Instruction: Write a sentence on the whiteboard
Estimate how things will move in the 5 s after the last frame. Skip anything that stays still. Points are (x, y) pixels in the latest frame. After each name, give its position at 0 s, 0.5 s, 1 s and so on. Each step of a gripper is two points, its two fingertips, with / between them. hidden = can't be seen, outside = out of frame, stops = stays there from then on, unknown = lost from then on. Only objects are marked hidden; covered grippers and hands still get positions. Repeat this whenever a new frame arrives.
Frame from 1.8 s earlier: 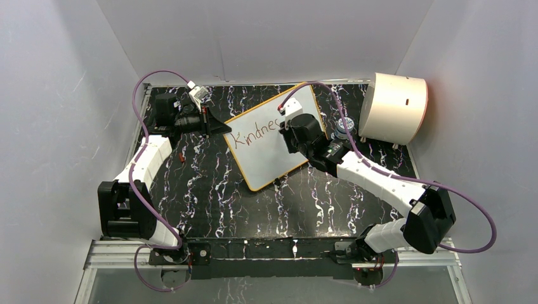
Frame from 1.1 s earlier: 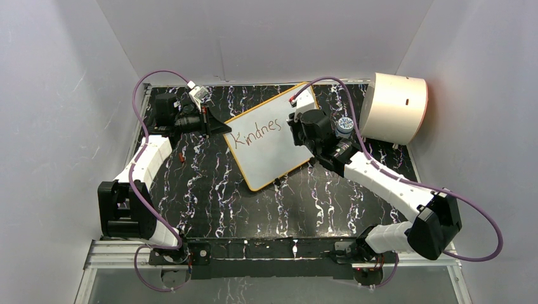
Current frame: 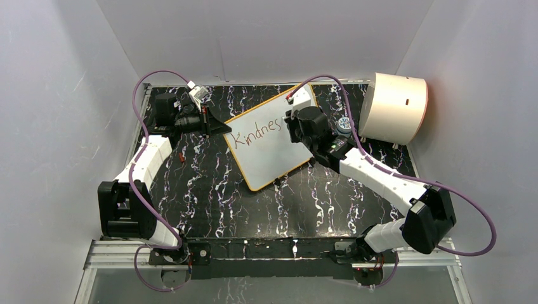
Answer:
white marker pen: (289, 120) (288, 121) (289, 123) (291, 126) (291, 127) (295, 136) (289, 149) (276, 165) (269, 172) (263, 173) (257, 170)
robot's right gripper: (289, 124)/(291, 123) (287, 125)/(289, 124) (290, 128)/(292, 128) (292, 133)/(294, 132) (290, 133)/(292, 132) (293, 137)/(295, 136) (288, 150)/(290, 149) (274, 163)/(276, 161) (270, 168)/(272, 167) (266, 170)/(268, 169) (259, 164)/(261, 163)

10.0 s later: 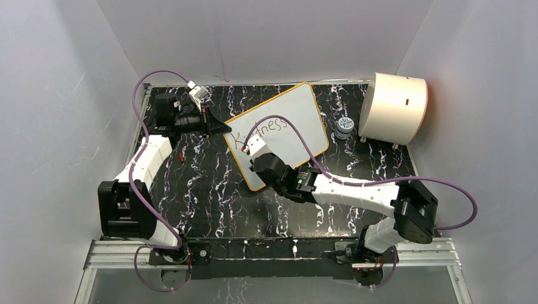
white marker pen: (256, 170) (255, 167) (255, 165) (257, 164) (258, 162) (260, 165) (265, 162) stops

